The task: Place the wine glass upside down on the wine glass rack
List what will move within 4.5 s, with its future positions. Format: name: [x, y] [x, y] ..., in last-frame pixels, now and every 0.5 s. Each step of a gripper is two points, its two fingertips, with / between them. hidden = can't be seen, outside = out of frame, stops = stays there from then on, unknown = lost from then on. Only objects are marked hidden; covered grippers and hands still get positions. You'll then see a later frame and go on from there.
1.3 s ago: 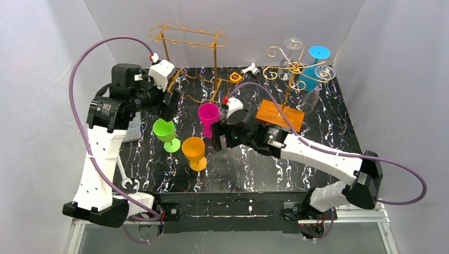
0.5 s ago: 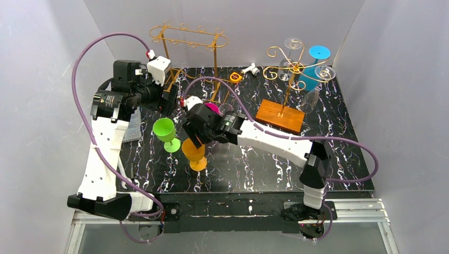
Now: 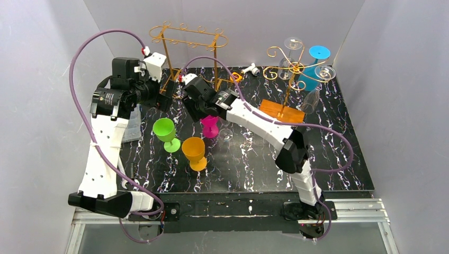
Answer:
pink wine glass: [208, 119] [207, 117] [201, 94] [211, 77] [205, 87] [200, 94] [194, 105] [202, 107] [210, 104] [251, 101]
robot's left gripper: [149, 94]/[171, 102] [145, 92]/[168, 99] [146, 82]/[169, 89] [167, 94]/[185, 104] [177, 94]/[189, 100] [180, 93]/[180, 93] [175, 84]/[175, 84] [188, 81]/[188, 81] [189, 70]/[196, 93] [186, 77]/[198, 101]
robot's right gripper: [193, 117]/[203, 110] [196, 119]/[197, 118] [190, 89]/[191, 89] [213, 82]/[214, 81] [205, 90]/[205, 90] [196, 109]/[212, 95] [206, 120]/[223, 105] [191, 125]/[205, 111] [203, 124]/[216, 112] [261, 114]/[280, 107]

